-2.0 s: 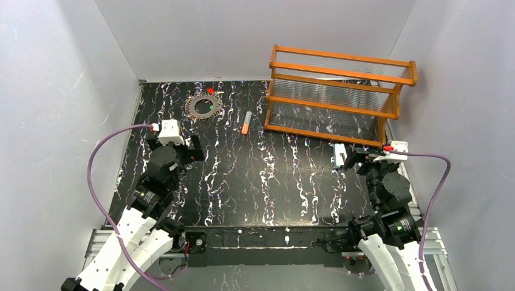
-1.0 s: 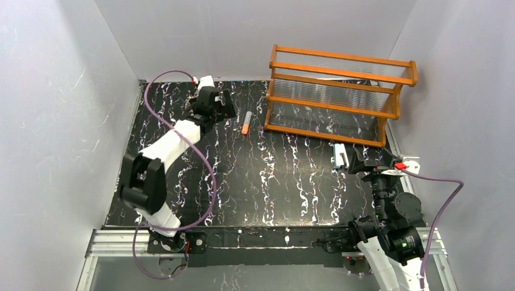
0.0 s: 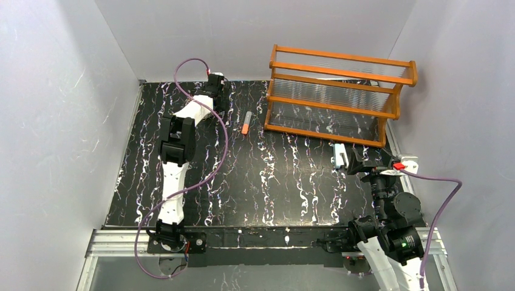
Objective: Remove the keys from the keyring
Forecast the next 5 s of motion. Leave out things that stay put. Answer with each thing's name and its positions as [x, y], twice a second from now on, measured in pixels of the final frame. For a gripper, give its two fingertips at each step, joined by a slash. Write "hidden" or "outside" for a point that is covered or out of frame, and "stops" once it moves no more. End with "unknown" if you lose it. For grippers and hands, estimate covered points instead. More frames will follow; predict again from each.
large metal keyring disc: [204, 107] [203, 120] [203, 153] [237, 172] [252, 182] [254, 183] [254, 183] [254, 183] [254, 182] [255, 178] [257, 175]
robot's left gripper: [207, 108]/[222, 108] [211, 122]/[217, 122] [217, 154]/[223, 153] [247, 173]/[253, 175] [263, 184]/[272, 191] [236, 169]/[259, 178] [227, 172]/[248, 176] [233, 179]/[245, 181] [235, 179]/[247, 180] [238, 169]/[256, 173] [256, 173]/[271, 182]
robot's right gripper: [353, 147]/[381, 148] [353, 148]/[380, 148] [340, 143]/[365, 142] [308, 154]/[326, 152] [297, 163]/[311, 165] [290, 171]/[304, 173] [279, 177]/[293, 180] [264, 178]/[275, 179] [265, 178]/[267, 178] [268, 174]/[268, 174] [268, 166]/[268, 166]

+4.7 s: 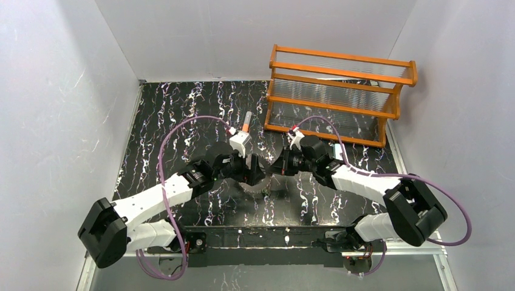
large metal keyring disc: [256, 176] [258, 175] [261, 173] hidden hidden hidden [258, 159] [258, 160] [258, 159] [255, 161] [248, 163]
green-tagged key: hidden hidden hidden hidden hidden hidden [263, 179] [265, 179] [267, 174] [269, 174] [270, 168]
red-tagged key: hidden hidden [284, 168] hidden hidden hidden [268, 153] hidden hidden hidden hidden
robot's left gripper: [249, 168]/[265, 175] [260, 173]/[273, 184] [260, 174]/[271, 182] [265, 175]/[270, 179] [259, 169]/[265, 172] [262, 162]/[268, 164] [267, 160]/[272, 163] [269, 161]/[274, 164] [272, 158]/[277, 161] [265, 159]/[271, 160] [254, 156]/[265, 158]
robot's right gripper: [268, 170]/[268, 170] [268, 165]/[268, 165] [268, 167]/[268, 167] [267, 164]/[270, 165] [272, 161]/[286, 157] [274, 178]/[284, 164] [266, 189]/[270, 173] [263, 186]/[265, 171] [263, 182]/[263, 174] [267, 178]/[267, 178] [269, 170]/[269, 170]

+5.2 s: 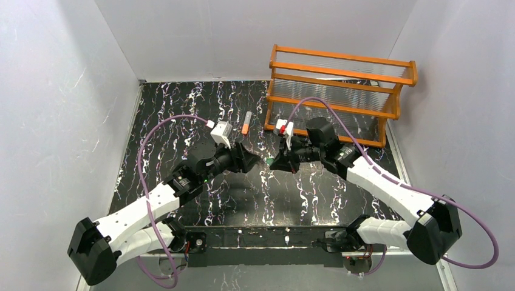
large metal keyring disc: [244, 163] [284, 178] [267, 172] [273, 177] [273, 177] [274, 179] stops
green-tagged key: [269, 162] [276, 166] [276, 164] [276, 164] [278, 166] [279, 167] [280, 169] stops
red-tagged key: hidden [278, 177] [252, 163] [259, 183] [259, 187] [260, 190] [262, 192] [264, 194] [262, 194] [258, 189] [256, 191]
robot's left gripper: [247, 153]/[259, 156] [242, 155]/[255, 160] [250, 157]/[263, 166] [256, 161]/[267, 171] [258, 160]/[269, 171] [263, 158]/[271, 175] [274, 167]/[276, 176] [276, 173]/[277, 179] [275, 168]/[277, 177] [275, 169]/[277, 177] [278, 173]/[279, 179]
robot's right gripper: [270, 166]/[270, 166] [278, 171]/[278, 171] [280, 169]/[280, 169] [279, 169]/[279, 169] [280, 171]/[280, 171] [281, 171]/[281, 171] [282, 174]/[282, 174] stops

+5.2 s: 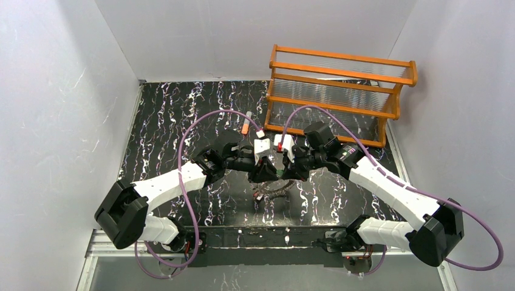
red-tagged key: [256, 195] [265, 200] [269, 204] [266, 200] [265, 199] [267, 201] [267, 202] [265, 198] [262, 192] [264, 196] [274, 202]
black-tagged key: [258, 199] [259, 200] [262, 200] [262, 201] [262, 201] [266, 202] [266, 204] [267, 203] stops
robot's left gripper: [278, 174]/[279, 179] [278, 175]/[278, 180] [277, 175]/[277, 176] [276, 173]/[277, 174] [277, 169]/[277, 170] [276, 167]/[276, 168] [273, 170]/[274, 171] [274, 172]/[274, 173] [275, 171]/[275, 172] [272, 172]/[274, 177] [277, 166]/[278, 178]

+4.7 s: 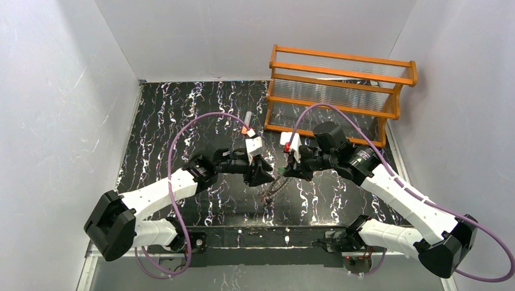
red-tagged key: [266, 198] [280, 206] [271, 203] [271, 205] [277, 209] [280, 199] [285, 196] [290, 193] [294, 197] [293, 202] [290, 206]
black-tagged key: [268, 200] [273, 203] [271, 203] [269, 202] [272, 202] [276, 198] [281, 193] [284, 190] [287, 194] [287, 199] [286, 203]
robot's left gripper: [273, 170]/[275, 180] [279, 168]/[280, 180] [280, 174]/[280, 175] [276, 174]/[276, 175] [273, 164]/[273, 173] [264, 162]/[272, 175] [265, 166]/[277, 178] [264, 164]/[276, 175] [269, 166]/[279, 180] [265, 157]/[273, 173] [271, 160]/[275, 178]

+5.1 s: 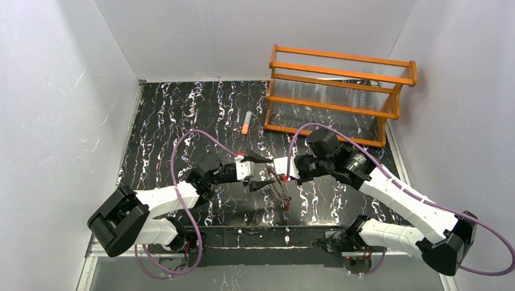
red-tagged key: [287, 207] [283, 207] [281, 204] [289, 200] [285, 201] [280, 203] [276, 202] [272, 199] [272, 198] [273, 197] [278, 198]
robot's left gripper: [273, 162]/[276, 181] [278, 163]/[280, 182] [283, 162]/[284, 171] [282, 165]/[283, 172] [283, 170]/[284, 172] [281, 164]/[281, 166] stops
robot's right gripper: [284, 173]/[284, 173] [284, 170]/[284, 170] [283, 171]/[283, 171] [284, 171]/[284, 171] [284, 172]/[284, 172] [281, 175]/[284, 161] [282, 176]/[290, 166] [278, 172]/[283, 164] [278, 166]/[279, 163] [279, 168]/[279, 168] [279, 168]/[281, 164]

